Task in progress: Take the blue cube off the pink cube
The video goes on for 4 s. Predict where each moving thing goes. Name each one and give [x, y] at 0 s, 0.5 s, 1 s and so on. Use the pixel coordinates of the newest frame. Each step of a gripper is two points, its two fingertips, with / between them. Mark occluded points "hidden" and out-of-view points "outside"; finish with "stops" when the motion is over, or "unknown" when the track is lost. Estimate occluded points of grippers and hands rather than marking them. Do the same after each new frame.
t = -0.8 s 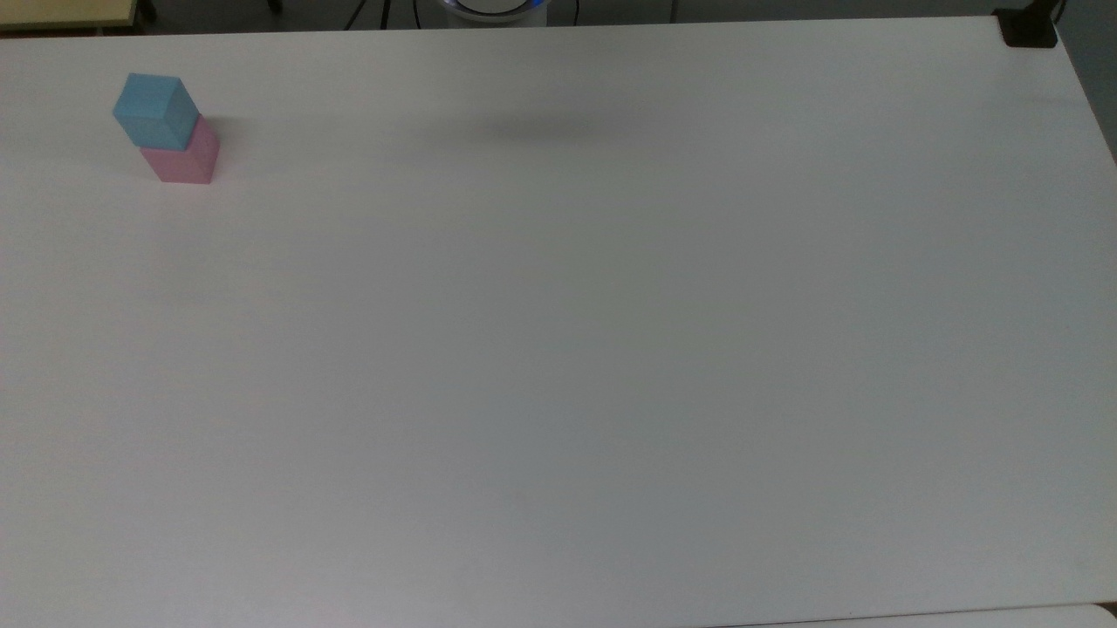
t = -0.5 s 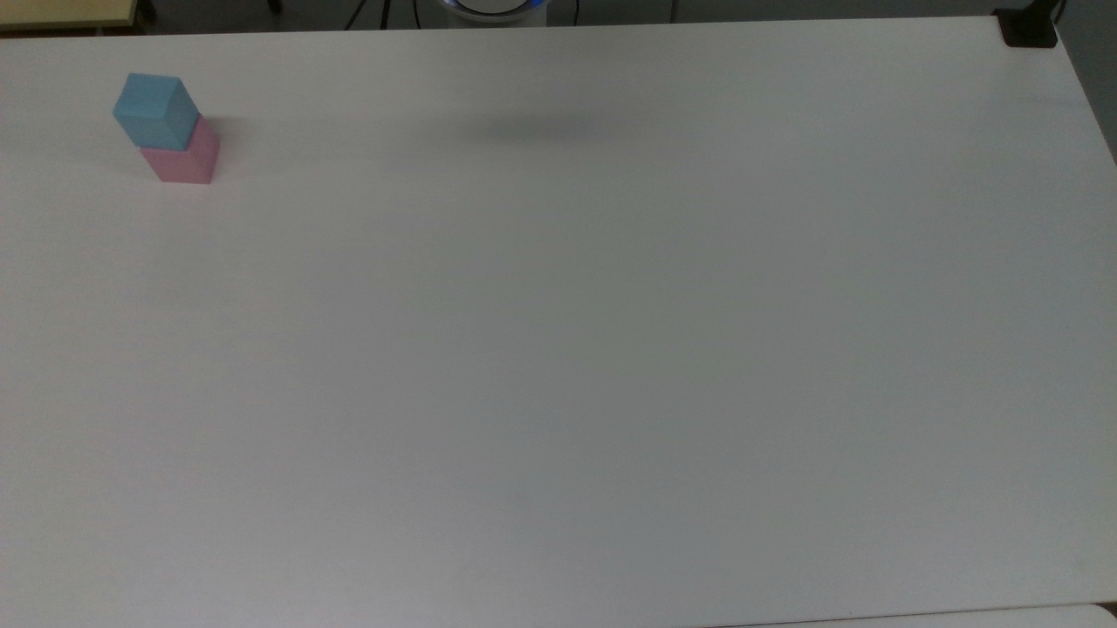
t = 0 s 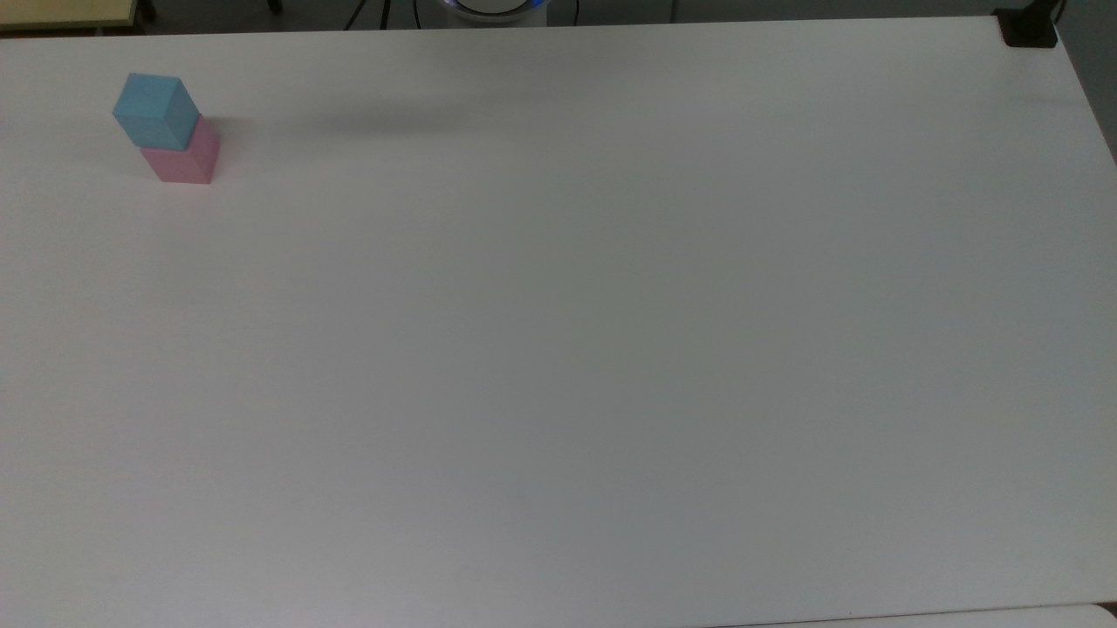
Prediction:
blue cube: [157, 112] [157, 112] [157, 112] [157, 113] [234, 163] [402, 250] [498, 299] [507, 308] [506, 309]
black robot gripper: outside [80, 72]/[173, 92] [97, 91]/[185, 109] [117, 105]/[185, 127] [200, 161]/[267, 179] [372, 258]/[434, 262] [470, 311]/[528, 308] [459, 300]/[539, 298] [424, 205]/[518, 213]

